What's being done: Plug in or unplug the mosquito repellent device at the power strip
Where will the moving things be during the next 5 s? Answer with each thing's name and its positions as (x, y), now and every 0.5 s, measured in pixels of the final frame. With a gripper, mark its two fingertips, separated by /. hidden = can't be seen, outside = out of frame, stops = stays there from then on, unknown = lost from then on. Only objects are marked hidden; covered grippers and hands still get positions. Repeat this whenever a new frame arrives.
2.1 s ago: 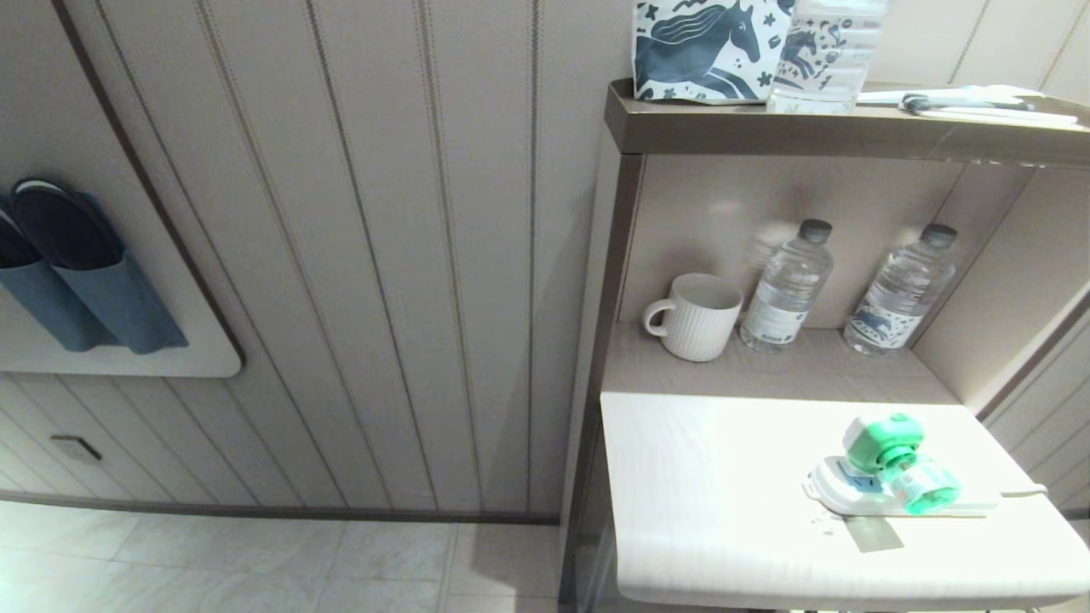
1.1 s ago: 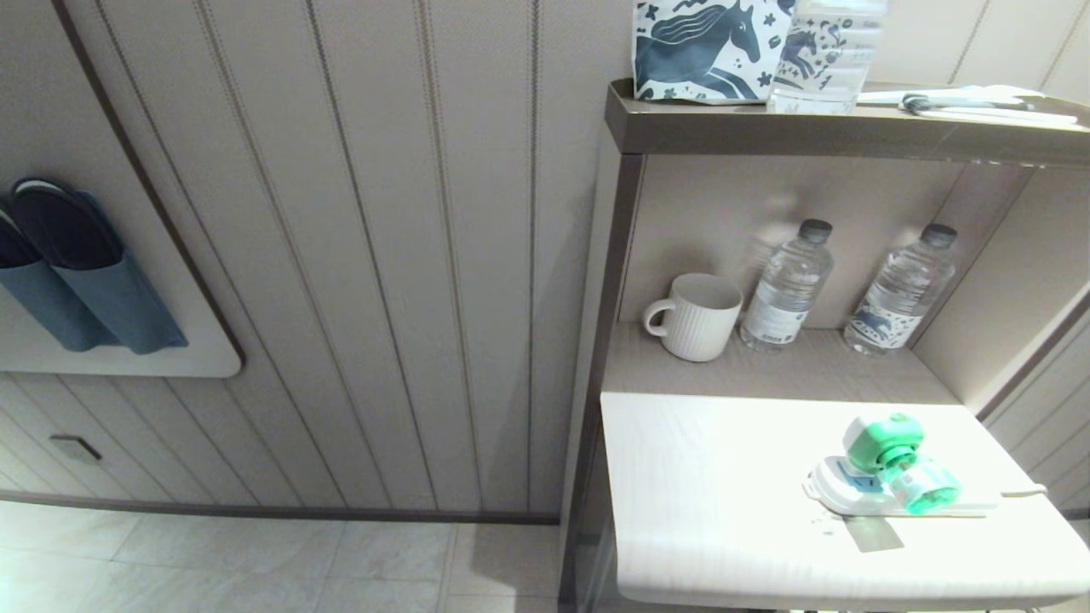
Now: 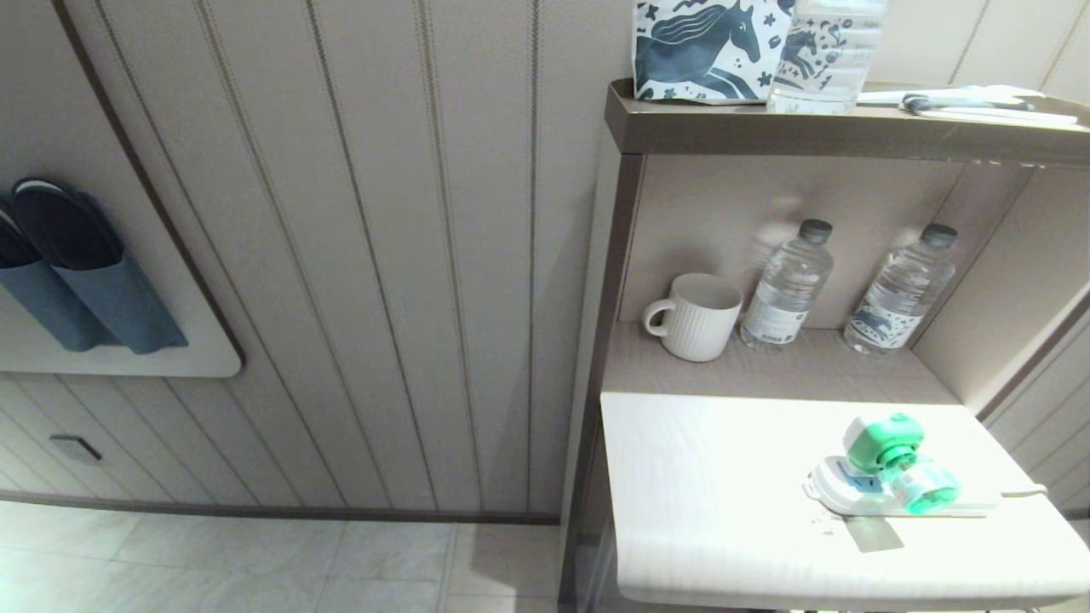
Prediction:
right gripper: outside outside outside outside outside (990, 388)/(1073, 392) (947, 402)/(1029, 402) (894, 419)/(973, 415) (864, 440)/(948, 434) (839, 461)/(929, 455) (824, 468)/(918, 461)

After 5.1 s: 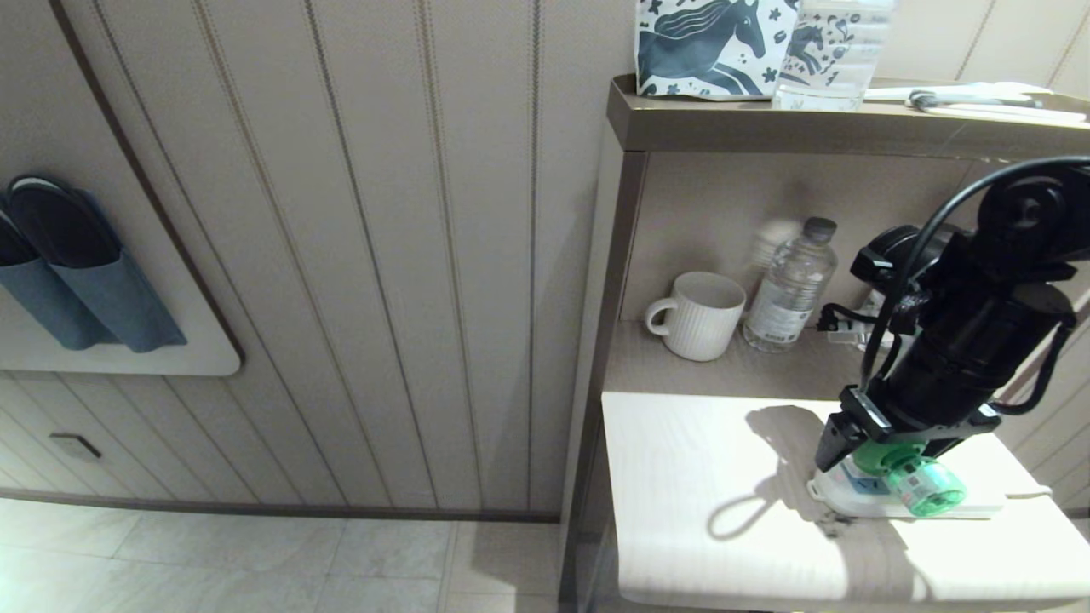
green mosquito repellent device: (903, 463) (902, 464) (883, 467) (813, 461) (746, 461) (730, 458) (716, 452) (703, 448) (691, 443) (681, 440) (664, 439)
white power strip: (906, 489) (905, 489) (887, 491) (822, 482) (767, 483) (753, 482) (738, 478) (729, 477) (720, 476) (711, 476) (695, 473)
left gripper: outside outside outside outside outside outside outside outside outside (566, 561)/(567, 576) (635, 578)/(644, 591)
right gripper: (821, 468)/(916, 461) (842, 470)/(904, 462) (822, 472)/(885, 464) (756, 463)/(819, 456) (695, 465)/(758, 456) (679, 462)/(742, 452) (665, 454)/(728, 445) (654, 449)/(717, 442) (643, 445)/(706, 438) (634, 441)/(697, 435) (620, 438)/(681, 434)

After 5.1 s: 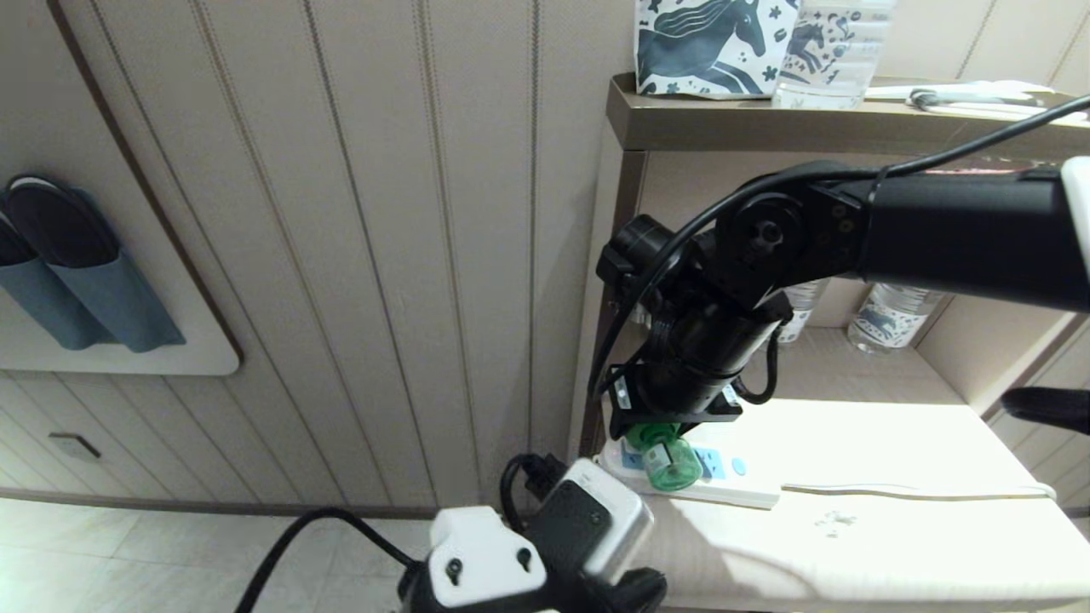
green mosquito repellent device: (659, 439) (659, 439) (659, 439) (659, 439) (659, 439) (659, 439) (660, 438) (662, 435) (666, 431) (671, 424) (676, 417)
left gripper: (652, 574)/(664, 586) (651, 553)/(666, 560) (631, 513)/(645, 519) (609, 472)/(622, 478) (603, 455)/(615, 460) (611, 458)/(623, 463) (617, 460)/(629, 465) stops
right gripper: (615, 438)/(676, 434) (615, 438)/(676, 434) (615, 438)/(676, 434) (615, 438)/(676, 434) (614, 438)/(676, 434) (614, 438)/(675, 434) (614, 437)/(675, 433) (615, 433)/(677, 430) (618, 428)/(681, 425) (621, 419)/(686, 417) (625, 411)/(691, 409)

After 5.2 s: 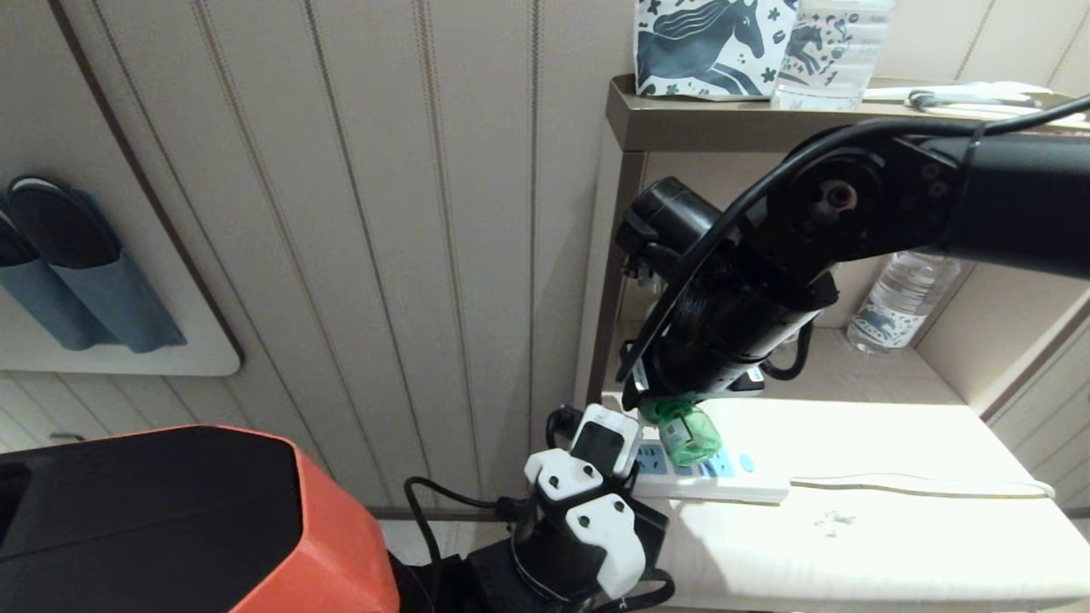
green mosquito repellent device: (678, 414) (684, 413) (691, 411) (698, 410) (720, 410) (741, 410) (762, 410) (780, 408) (811, 416) (876, 451) (893, 448)
left gripper: (625, 463)/(637, 468) (521, 445)/(532, 451) (417, 427)/(427, 433) (320, 410)/(329, 417) outside outside outside outside outside outside outside
right gripper: (627, 407)/(693, 405) (632, 405)/(700, 404) (637, 404)/(706, 402) (643, 402)/(713, 400) (659, 398)/(732, 396) (675, 394)/(750, 392) (690, 390)/(768, 388) (705, 386)/(784, 384) (731, 390)/(810, 388) (788, 418)/(867, 412) (807, 410)/(891, 404)

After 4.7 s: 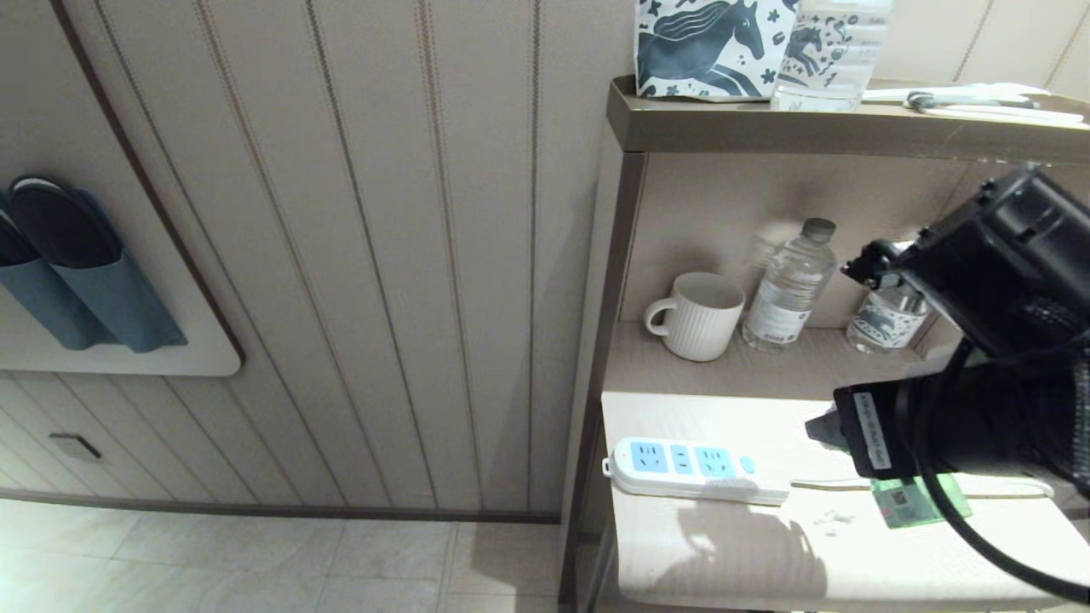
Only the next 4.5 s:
green mosquito repellent device: (898, 463) (891, 441) (885, 418) (848, 408) (801, 401) (733, 406) (687, 403) (678, 400) (675, 406) (673, 412)
right gripper: (807, 427)/(886, 421) (806, 401)/(894, 395) (806, 375)/(902, 370) (779, 364)/(871, 361) (743, 356)/(828, 355) (688, 361)/(759, 359) (652, 362)/(716, 361) (644, 361)/(707, 359) (642, 368)/(705, 367) (639, 375)/(702, 373)

